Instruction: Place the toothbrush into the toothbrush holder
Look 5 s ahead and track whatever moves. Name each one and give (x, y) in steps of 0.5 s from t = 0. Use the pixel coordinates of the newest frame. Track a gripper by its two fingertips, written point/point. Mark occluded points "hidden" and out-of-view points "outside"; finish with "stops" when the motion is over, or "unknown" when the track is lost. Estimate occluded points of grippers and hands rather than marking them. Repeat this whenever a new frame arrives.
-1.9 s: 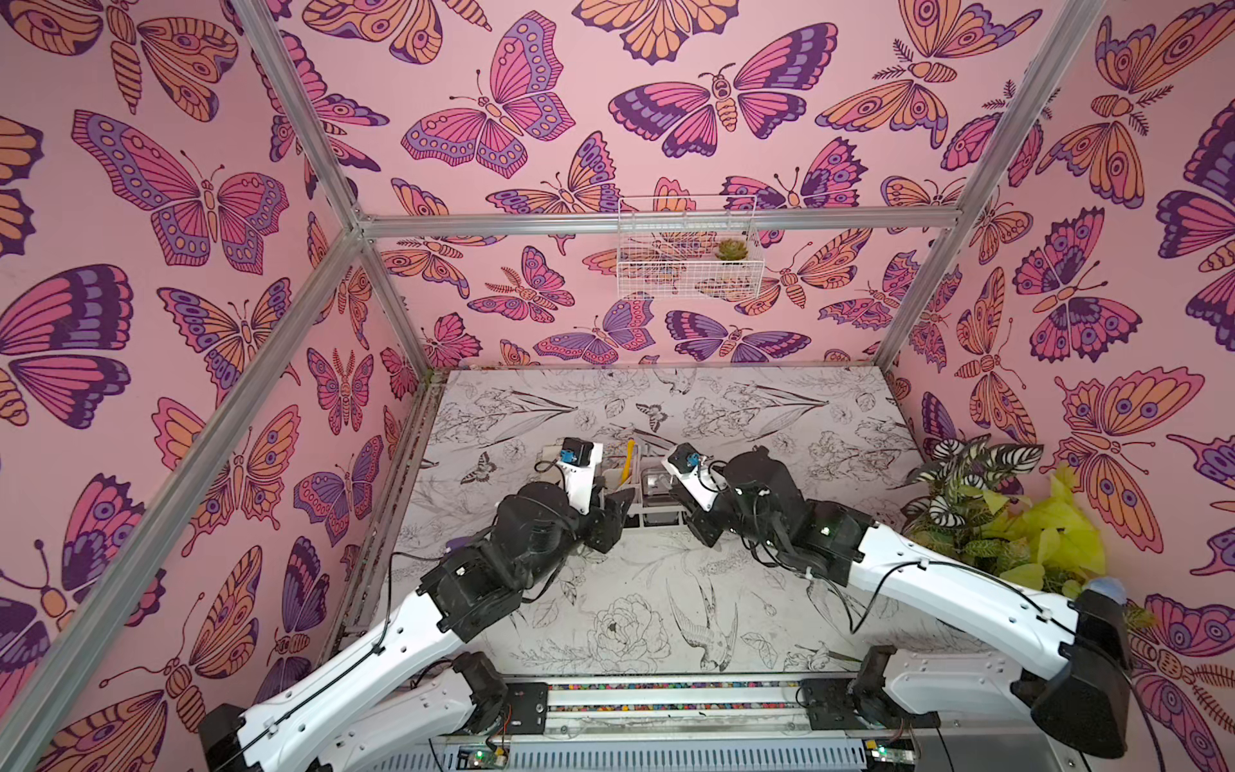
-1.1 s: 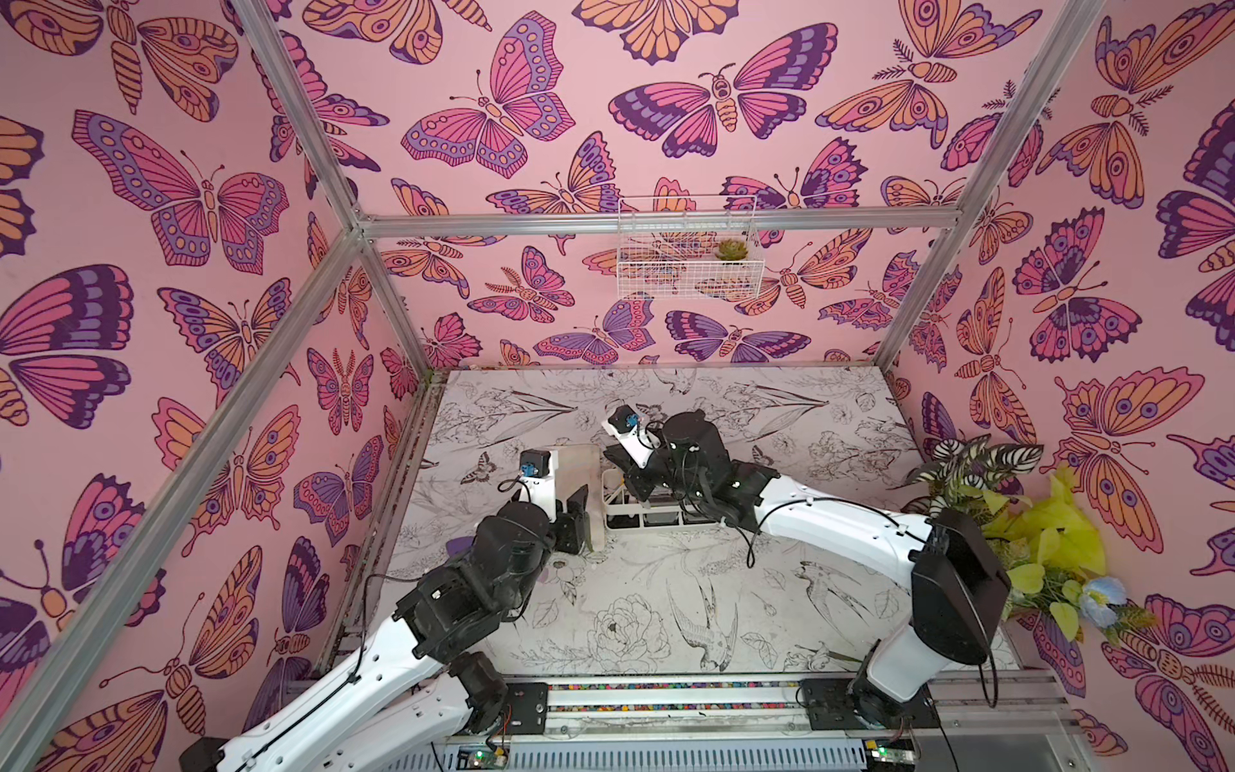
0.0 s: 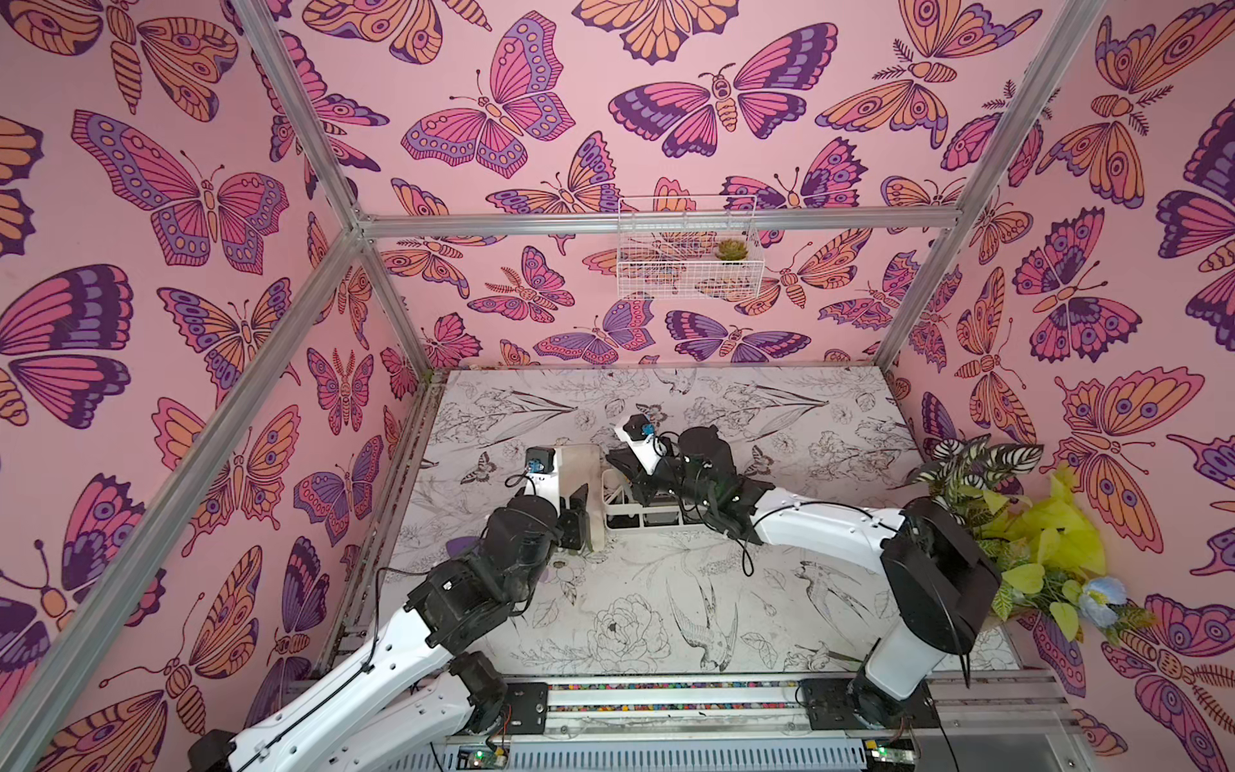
left gripper: (542, 484)/(589, 484) (548, 484)/(592, 486) (552, 482)/(596, 484) (557, 482)/(601, 484) (560, 482)/(605, 484) (562, 483)/(607, 485) (564, 484)/(608, 486) (565, 485)/(609, 487) (550, 484)/(596, 486) (513, 482)/(565, 483) (475, 487)/(532, 486)
right gripper: (606, 455)/(623, 450) (606, 455)/(617, 452) (617, 461)/(627, 455) (617, 471)/(627, 466) (617, 470)/(627, 465) (616, 470)/(626, 463) (616, 473)/(628, 464) (625, 477)/(639, 461) (682, 466)/(705, 453) (763, 460)/(803, 455) (798, 472)/(843, 470)

